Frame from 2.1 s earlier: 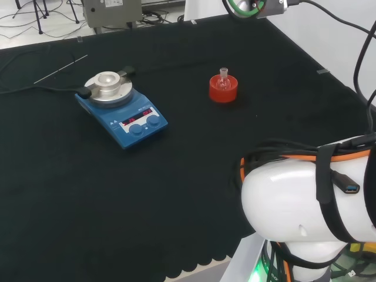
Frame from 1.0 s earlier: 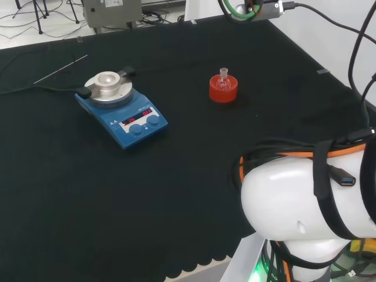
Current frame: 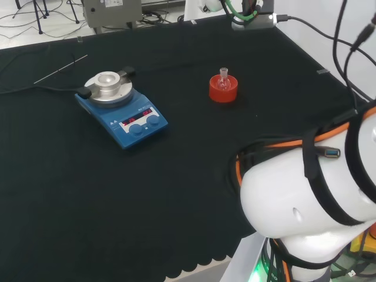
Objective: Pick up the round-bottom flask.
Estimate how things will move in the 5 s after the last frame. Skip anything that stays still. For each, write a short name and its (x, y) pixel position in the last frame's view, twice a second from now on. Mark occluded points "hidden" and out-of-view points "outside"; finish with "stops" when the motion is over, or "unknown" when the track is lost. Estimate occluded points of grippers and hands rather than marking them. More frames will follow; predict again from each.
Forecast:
robot's hand: outside outside (229, 12) (237, 26) (237, 42) (237, 51) (235, 58) (233, 62) (231, 64) (228, 67) (226, 69)

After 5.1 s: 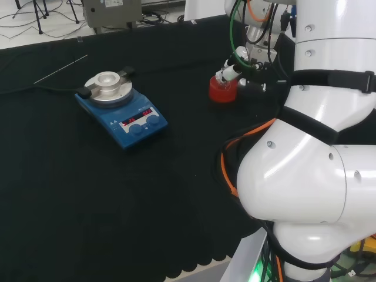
clear glass round-bottom flask: (224, 81) (224, 81) (224, 81) (223, 81) (223, 80) (223, 80) (223, 80) (223, 80) (223, 75) (223, 70) (223, 66)
robot's hand: (225, 70) (223, 74) (223, 73) (225, 73) (230, 75) (227, 73) (223, 71) (221, 73) (222, 74) (223, 71) (225, 58)

